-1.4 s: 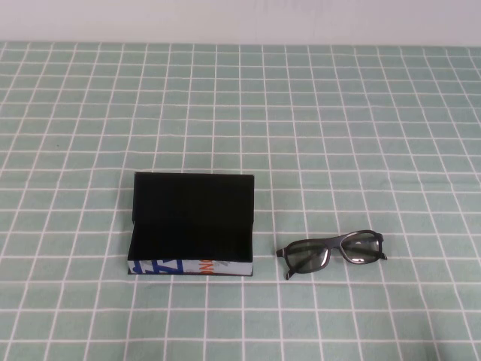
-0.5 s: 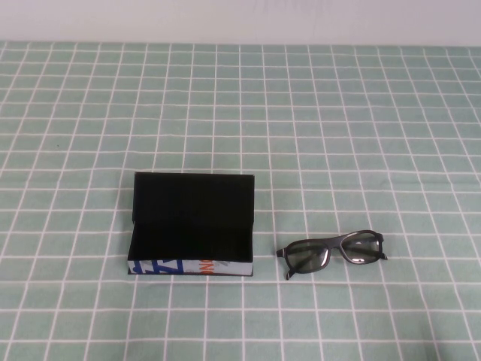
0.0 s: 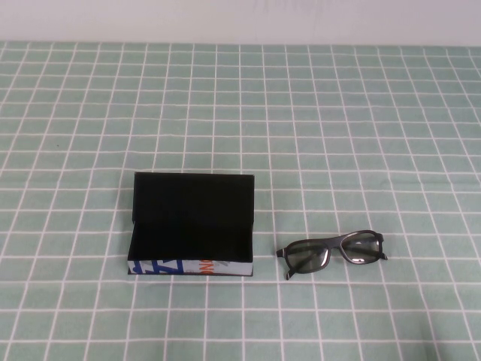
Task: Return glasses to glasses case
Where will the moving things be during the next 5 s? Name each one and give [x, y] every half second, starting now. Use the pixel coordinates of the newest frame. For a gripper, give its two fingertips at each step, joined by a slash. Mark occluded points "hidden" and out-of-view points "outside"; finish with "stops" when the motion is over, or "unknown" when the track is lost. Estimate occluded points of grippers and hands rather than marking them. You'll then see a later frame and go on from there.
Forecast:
robot's left gripper: outside outside outside outside outside outside outside [36, 218]/[36, 218] [96, 212]/[96, 212] [113, 229]/[113, 229] [116, 228]/[116, 228]
robot's right gripper: outside outside outside outside outside outside [395, 159]/[395, 159] [328, 197]/[331, 187] [320, 192]/[323, 178] [322, 216]/[326, 194] [325, 231]/[325, 208]

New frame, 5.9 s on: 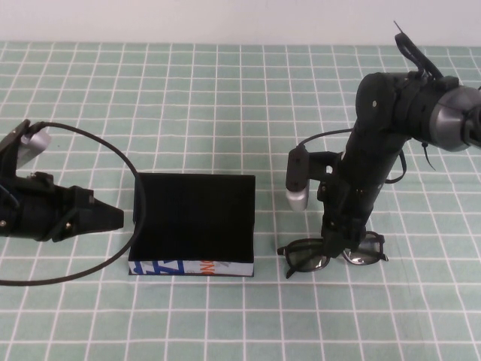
black-framed glasses: [332, 253] [312, 212] [278, 186] [198, 218] [194, 236] [193, 245] [193, 247] [193, 247] [193, 247] [192, 250] [192, 253]
robot's left gripper: [120, 223]/[120, 223] [120, 222]/[120, 222] [117, 220]/[117, 220] [86, 190]/[86, 190] [86, 193]/[86, 193] [86, 193]/[86, 193] [106, 219]/[106, 219] [171, 297]/[171, 297] [163, 270]/[163, 270] [164, 277]/[164, 277] [166, 277]/[166, 277]
robot's right gripper: [328, 253]/[327, 238] [325, 240]/[325, 238] [272, 176]/[272, 174] [194, 216]/[194, 214] [186, 232]/[186, 230] [190, 238]/[190, 229] [176, 202]/[177, 197] [206, 126]/[206, 126] [207, 160]/[207, 160] [206, 167]/[206, 167] [204, 187]/[204, 187]

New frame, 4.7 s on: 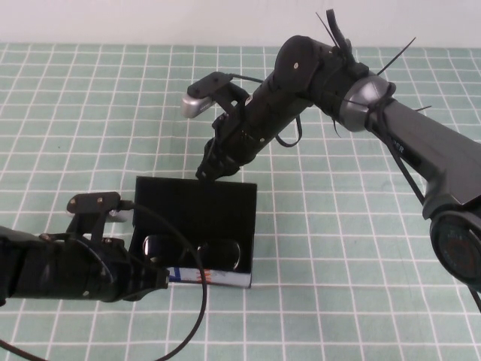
black glasses case: [192, 232] [192, 234] [191, 241] [189, 252] [188, 260] [188, 255] stops
robot's left gripper: [165, 277]/[165, 277] [166, 279]/[166, 279] [166, 280]/[166, 280] [170, 281]/[170, 281] [226, 225]/[226, 225] [71, 184]/[71, 184] [56, 157]/[56, 157] [44, 142]/[44, 142] [44, 123]/[44, 123] [45, 123]/[45, 123] [1, 103]/[1, 103]
robot's right gripper: [203, 176]/[203, 176] [196, 186]/[196, 186] [180, 215]/[180, 215] [178, 224]/[178, 224] [178, 105]/[178, 105] [281, 109]/[281, 109] [452, 127]/[453, 126] outside outside outside outside

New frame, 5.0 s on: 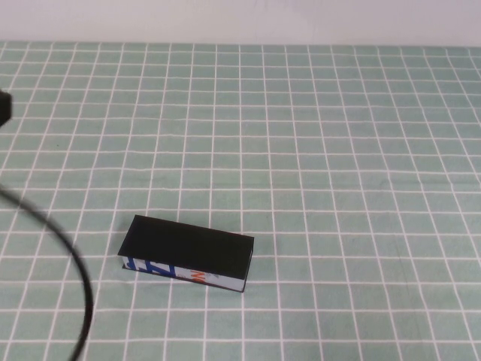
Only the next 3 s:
robot's left gripper: [1, 103]/[1, 103] outside outside outside outside stops

